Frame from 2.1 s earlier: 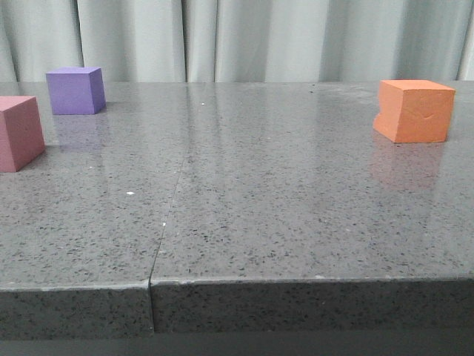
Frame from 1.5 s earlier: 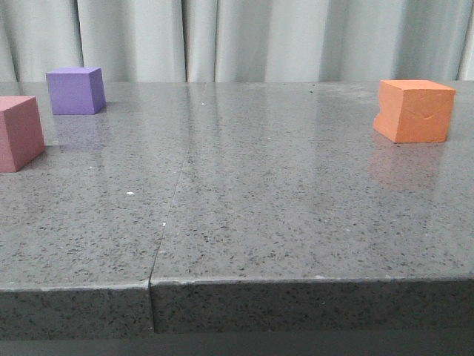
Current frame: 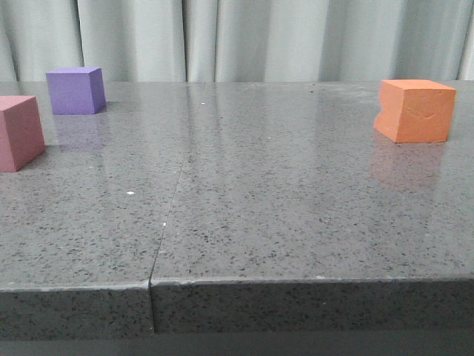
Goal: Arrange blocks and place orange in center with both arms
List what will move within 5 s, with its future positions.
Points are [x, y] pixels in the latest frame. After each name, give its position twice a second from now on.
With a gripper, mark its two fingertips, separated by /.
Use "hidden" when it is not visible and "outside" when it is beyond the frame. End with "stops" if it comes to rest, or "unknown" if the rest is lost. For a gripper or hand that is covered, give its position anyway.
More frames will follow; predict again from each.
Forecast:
orange block: [415, 111] [415, 111] [415, 111] [415, 111] [414, 109] [403, 96] [339, 50] [252, 67] [238, 104] [236, 107] [234, 108]
right gripper: outside [452, 7]/[473, 12] [410, 32]/[473, 36] [385, 88]/[459, 92] [382, 117]/[450, 115] [375, 108]/[436, 101] [307, 60]/[368, 59] [220, 76]/[277, 83] [210, 113]/[263, 119] [203, 108]/[267, 118] [211, 55]/[266, 67]

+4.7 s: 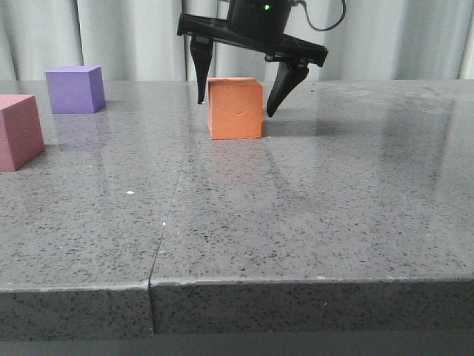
right gripper: [200, 104]/[270, 116] [218, 23]/[264, 34] outside outside outside outside outside outside outside outside outside

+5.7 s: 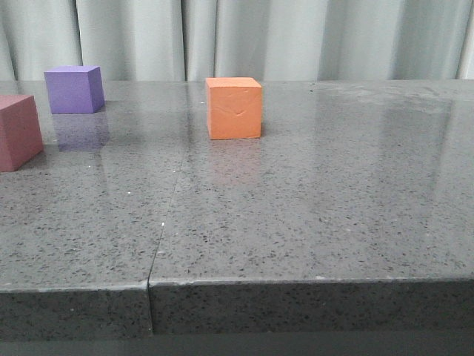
orange block: [234, 108] [234, 108] [234, 108] [234, 108] [234, 108] [218, 81] [197, 47] [86, 9] [30, 45] [38, 85] [43, 99]
left gripper: outside outside [248, 82]/[240, 73] [246, 92]/[239, 83] [244, 112]/[237, 101] [229, 85]/[215, 77] [213, 47]/[188, 42] [109, 8]/[67, 7] [53, 47]/[9, 45] [63, 87]/[9, 84] [73, 99]/[15, 95]

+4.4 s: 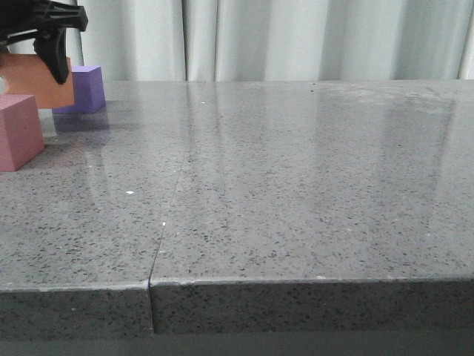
orange block: [37, 82] [43, 98] [41, 103] stops
left gripper: [61, 84]/[8, 81] [70, 100]/[15, 96] [85, 93]/[14, 89] outside outside outside outside outside outside outside outside

